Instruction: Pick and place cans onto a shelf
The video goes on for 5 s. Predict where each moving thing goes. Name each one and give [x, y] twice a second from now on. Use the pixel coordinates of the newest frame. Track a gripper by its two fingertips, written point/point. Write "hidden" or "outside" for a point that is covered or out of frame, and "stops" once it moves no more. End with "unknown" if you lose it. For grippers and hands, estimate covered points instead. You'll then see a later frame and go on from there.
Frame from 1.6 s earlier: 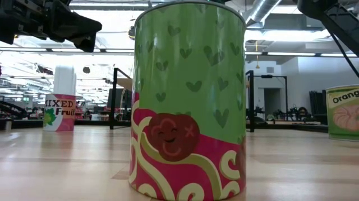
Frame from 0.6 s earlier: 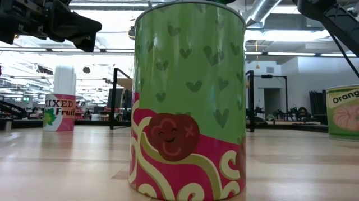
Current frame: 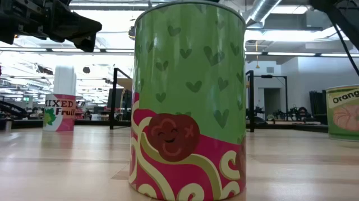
robot's left gripper: [100, 26]/[100, 26] [101, 24]/[101, 24] [101, 24]/[101, 24] [101, 24]/[101, 24] [101, 23]/[101, 23] [101, 23]/[101, 23] [101, 24]/[101, 24] [101, 24]/[101, 24] [97, 30]/[97, 30] [84, 69]/[82, 68] [74, 86]/[69, 86]
robot's right gripper: [181, 42]/[181, 41] [193, 58]/[193, 58] [191, 59]/[191, 59] [193, 61]/[193, 61] [192, 65]/[192, 65] [187, 65]/[187, 65] [182, 44]/[182, 44] [176, 26]/[176, 26] [181, 20]/[181, 20] [187, 23]/[187, 23] [188, 19]/[188, 19]

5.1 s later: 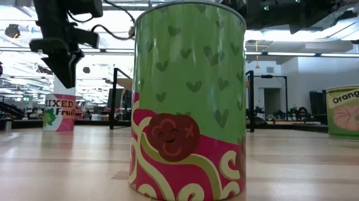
pink mixed fruit can: [59, 112] [57, 112] [56, 112] [57, 112] [57, 112] [57, 112] [61, 108] [78, 49] [145, 42] hidden hidden
robot's left gripper: [74, 87]/[70, 89] [71, 95]/[68, 96] [72, 93]/[70, 94] [68, 93]/[66, 95] [68, 94]/[66, 95] [68, 99]/[66, 100] [63, 94]/[62, 94] [71, 30]/[71, 30] [131, 26]/[131, 26] [137, 45]/[137, 45] [144, 50]/[144, 50]

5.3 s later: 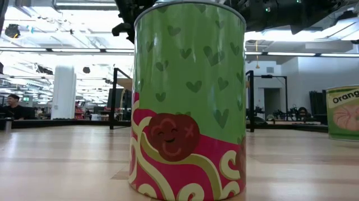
robot's left gripper: [145, 53]/[145, 53] [144, 59]/[144, 60] [145, 61]/[144, 61] [148, 59]/[147, 60] [144, 34]/[143, 34] [126, 46]/[125, 46] [124, 19]/[124, 19] [123, 11]/[123, 11] [117, 23]/[117, 23] [116, 29]/[116, 29] [116, 31]/[116, 31]
robot's right gripper: [189, 24]/[189, 24] [189, 24]/[189, 24] [189, 24]/[189, 24] [189, 22]/[189, 23] [190, 20]/[190, 20] [200, 19]/[200, 20] [209, 17]/[209, 17] [226, 31]/[226, 31] [293, 41]/[295, 46] [340, 74]/[344, 72] [334, 86]/[339, 85]

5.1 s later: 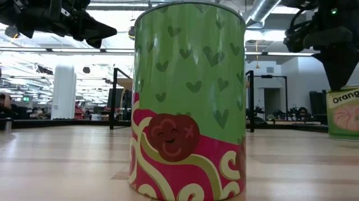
green oranges can: [347, 112] [345, 113] [278, 63] hidden hidden hidden hidden hidden hidden hidden hidden
robot's left gripper: [116, 31]/[116, 31] [116, 31]/[116, 31] [116, 31]/[116, 31] [115, 33]/[115, 33] [115, 33]/[115, 33] [115, 33]/[115, 33] [115, 33]/[115, 33] [115, 35]/[115, 35] [115, 36]/[115, 36] stops
robot's right gripper: [337, 90]/[342, 88] [339, 91]/[339, 91] [281, 35]/[281, 35] [225, 25]/[225, 25] [229, 51]/[229, 51] [229, 52]/[229, 52] [228, 48]/[229, 48] [238, 39]/[238, 38] [245, 67]/[245, 67] [238, 63]/[238, 63] [261, 38]/[261, 38]

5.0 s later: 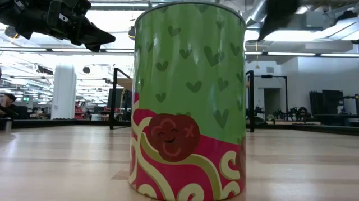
robot's right gripper: [254, 39]/[254, 39] outside outside outside outside [278, 46]/[278, 47] [197, 45]/[197, 45] [204, 60]/[203, 60] [206, 62]/[205, 62] [206, 63]/[205, 62] [206, 67]/[204, 67]

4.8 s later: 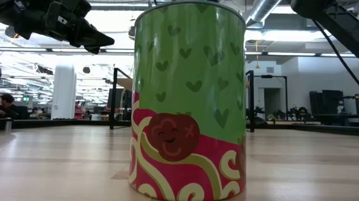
robot's left gripper: [113, 41]/[113, 41] [113, 41]/[113, 41] [113, 41]/[113, 41] [113, 41]/[113, 41] [113, 41]/[113, 41] [113, 41]/[113, 41] [111, 38]/[111, 38] [110, 41]/[110, 41] [82, 40]/[82, 40] [28, 37]/[26, 36] outside
robot's right gripper: [207, 68]/[205, 68] [207, 67]/[204, 66] [189, 52]/[189, 52] [182, 62]/[181, 62] [189, 65]/[189, 65] [185, 50]/[185, 50] [173, 17]/[173, 17] [176, 25]/[176, 25] [163, 34]/[163, 34] [176, 38]/[176, 38] [178, 32]/[178, 33]

